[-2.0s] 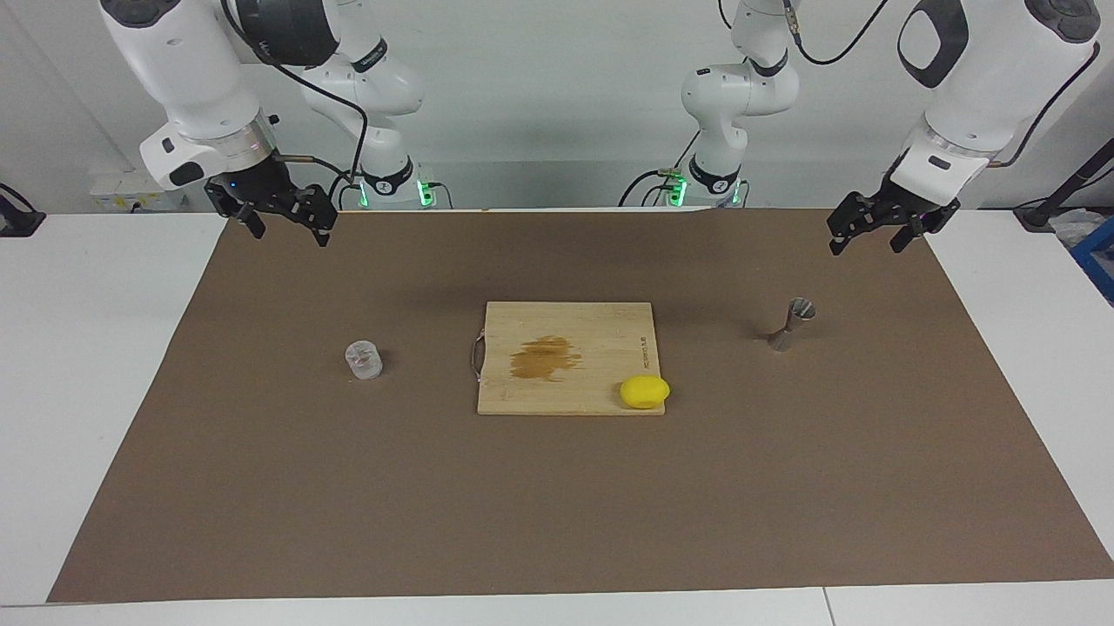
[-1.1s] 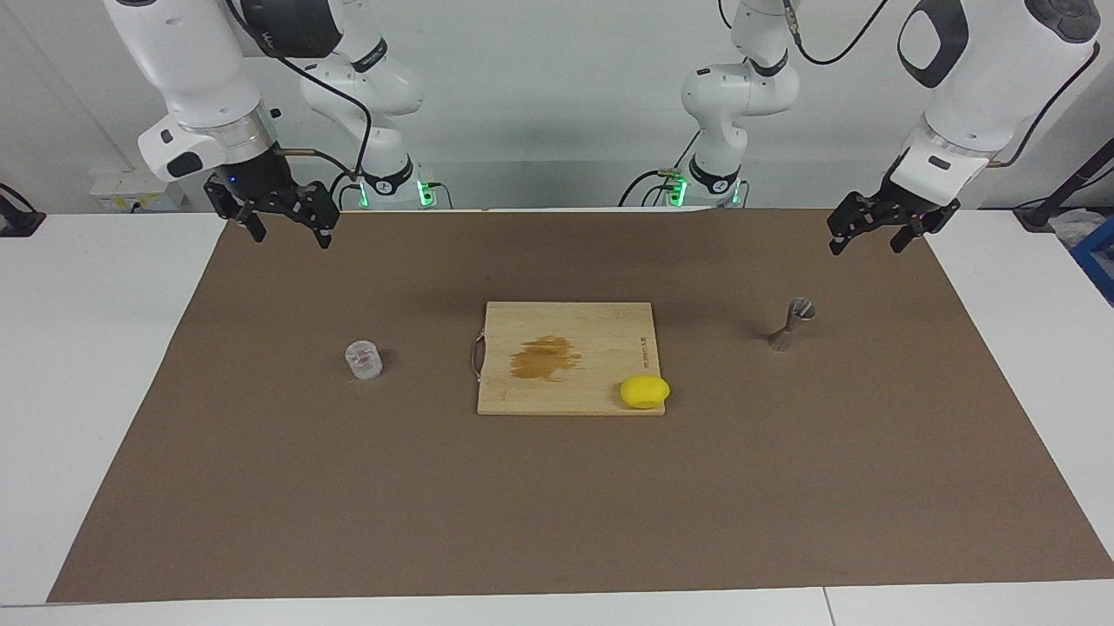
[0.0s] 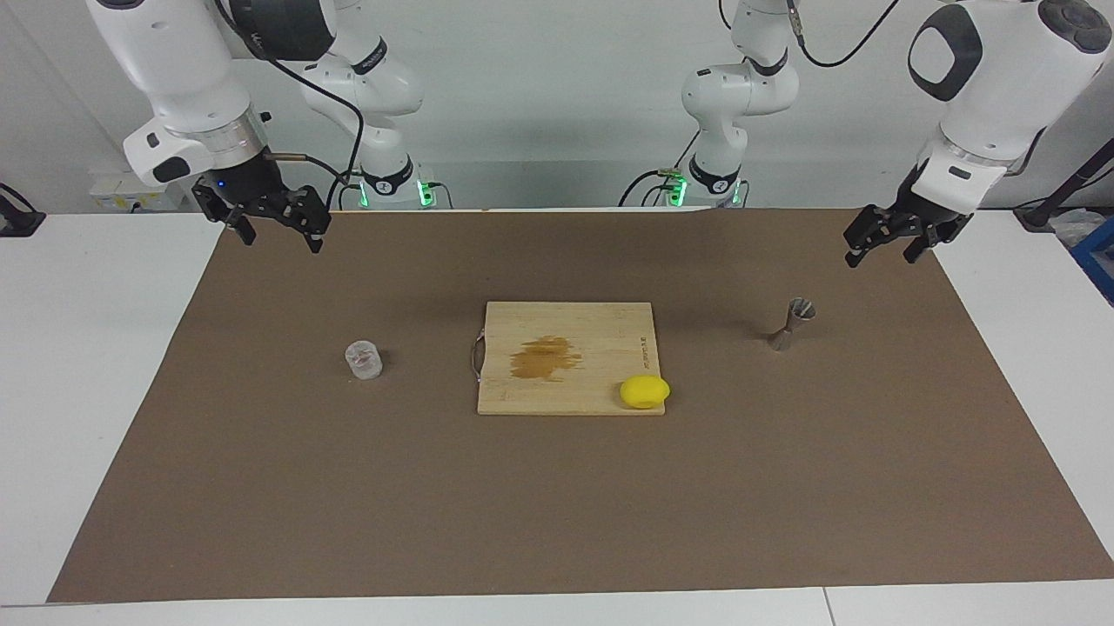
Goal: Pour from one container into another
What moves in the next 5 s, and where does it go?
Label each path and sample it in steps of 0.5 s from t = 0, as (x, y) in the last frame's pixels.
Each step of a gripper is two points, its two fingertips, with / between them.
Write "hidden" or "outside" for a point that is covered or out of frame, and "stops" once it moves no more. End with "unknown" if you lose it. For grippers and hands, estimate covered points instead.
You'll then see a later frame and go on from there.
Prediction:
robot's left gripper: (854, 261)/(908, 257) (871, 275)/(921, 278) (887, 297)/(934, 315) (871, 316)/(914, 348) (839, 316)/(871, 357) (815, 308)/(838, 352) (800, 298)/(817, 344) (803, 283)/(819, 328) (792, 289)/(808, 332) stops

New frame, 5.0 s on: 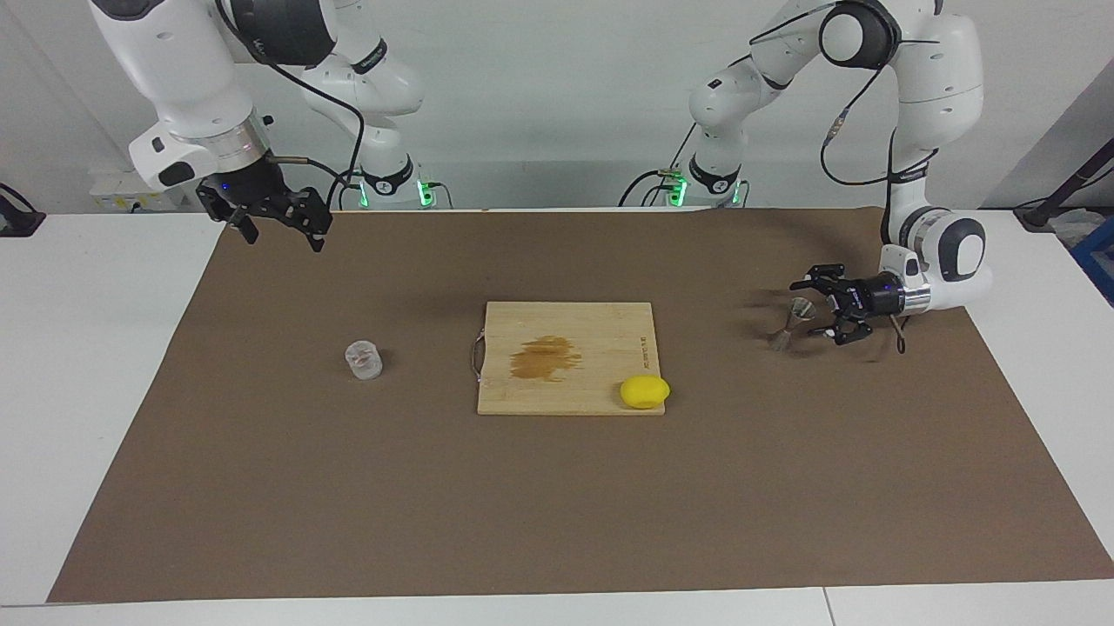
metal jigger: (792, 323) (792, 323) (792, 323) (792, 323) (790, 323) (790, 323) (790, 323) (784, 323) (772, 323) (748, 320) (717, 314)
robot's left gripper: (793, 289)/(810, 331) (789, 290)/(805, 331) (790, 290)/(805, 328) (790, 292)/(803, 326) (790, 299)/(800, 321) (791, 299)/(800, 321) (790, 299)/(800, 321) (786, 298)/(795, 321) (774, 298)/(781, 321) (755, 293)/(761, 317) (720, 284)/(724, 309)

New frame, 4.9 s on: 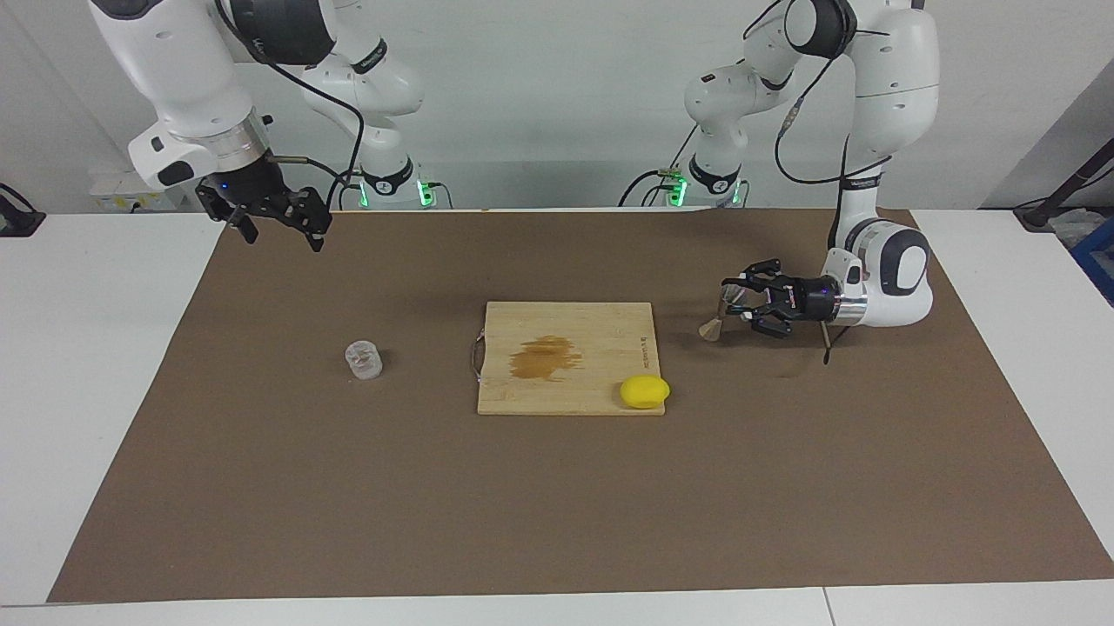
metal jigger: (721, 315) (698, 308) (630, 309) (598, 316) (564, 315) (555, 319) (548, 324) stops
robot's left gripper: (727, 286)/(730, 310) (685, 280)/(689, 305) (630, 283)/(635, 308) (592, 291)/(599, 316) (556, 289)/(563, 313) (543, 293)/(552, 316) (538, 300)/(547, 322) (535, 301)/(545, 325) (541, 295)/(559, 337) (556, 303)/(576, 344) (586, 296)/(603, 336)
robot's right gripper: (255, 238)/(316, 246) (255, 238)/(316, 246) (255, 238)/(316, 246) (255, 238)/(316, 246) (260, 239)/(316, 255) (287, 243)/(317, 274) (307, 272)/(315, 307) (330, 316)/(329, 358) (341, 335)/(341, 375) (352, 339)/(350, 380) (367, 345)/(362, 385)

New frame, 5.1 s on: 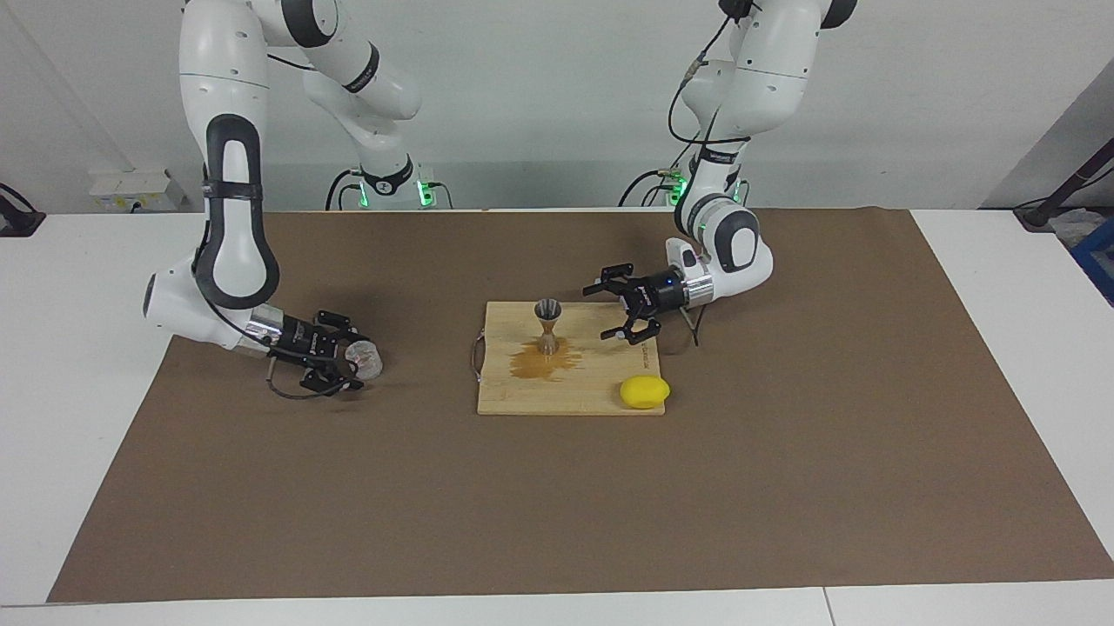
small clear glass: (364, 360) (364, 360) (367, 356) (398, 345) (466, 329) (503, 320) (518, 318) (519, 318) (520, 315) stops
robot's left gripper: (596, 294)/(612, 334) (658, 292)/(671, 330) (726, 295)/(734, 329) (782, 293)/(786, 326) (829, 277)/(833, 310) (845, 266)/(851, 301) (853, 244)/(867, 286) (844, 223)/(870, 267) (842, 218)/(879, 263) (848, 219)/(897, 257) (846, 229)/(900, 245)
robot's right gripper: (368, 344)/(363, 385) (377, 348)/(373, 383) (378, 354)/(376, 375) (420, 343)/(418, 365) (474, 330)/(473, 353) (514, 322)/(514, 345) (519, 320)/(523, 341) (520, 315)/(527, 336) (521, 311)/(529, 330) stops

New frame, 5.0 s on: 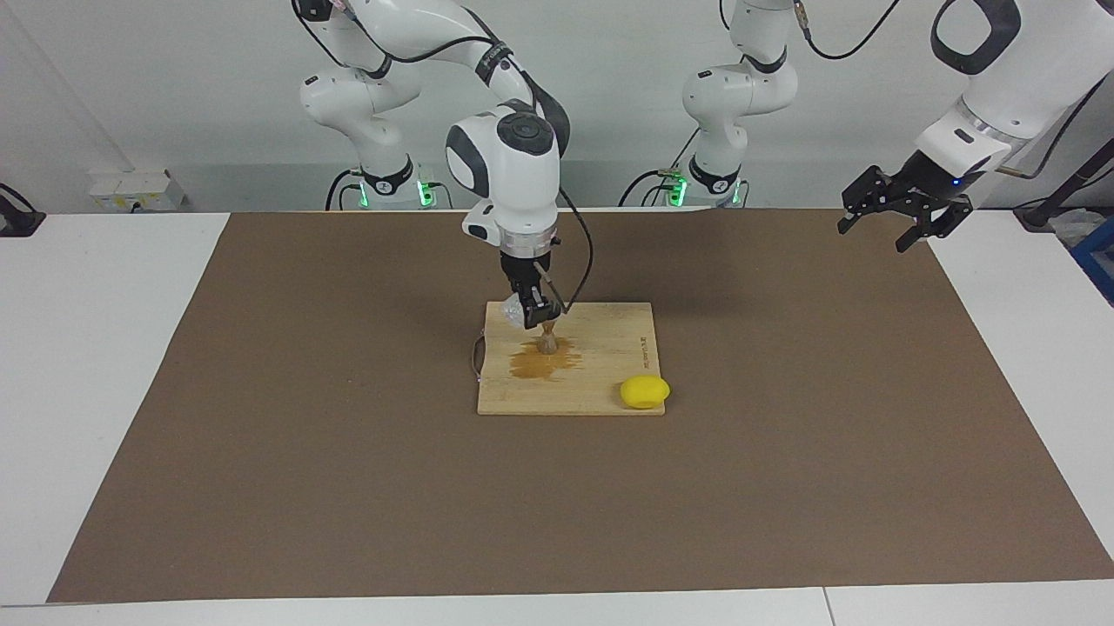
small clear glass: (522, 309) (526, 308) (516, 310) (469, 323) (405, 339) (379, 347) (366, 355) stops
robot's left gripper: (846, 229)/(900, 246) (846, 230)/(899, 243) (852, 229)/(906, 240) (868, 227)/(925, 232) (871, 221)/(931, 222) (854, 219)/(917, 221) stops
robot's right gripper: (520, 307)/(529, 327) (526, 301)/(535, 321) (513, 307)/(521, 328) (475, 324)/(479, 346) (406, 338)/(404, 361) (383, 345)/(380, 367) (370, 340)/(362, 381) (338, 336)/(334, 376) (330, 332)/(352, 360) (347, 333)/(391, 346) (339, 300)/(391, 308)

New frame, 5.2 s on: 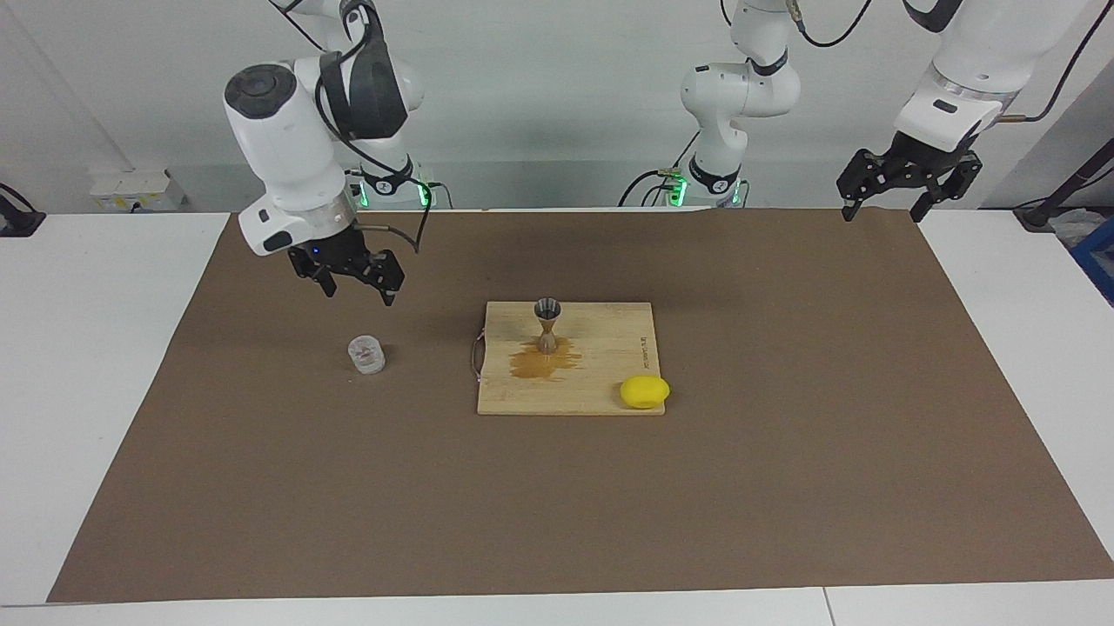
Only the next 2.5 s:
robot's right gripper: (324, 278)/(380, 287) (294, 251)/(354, 258) stops

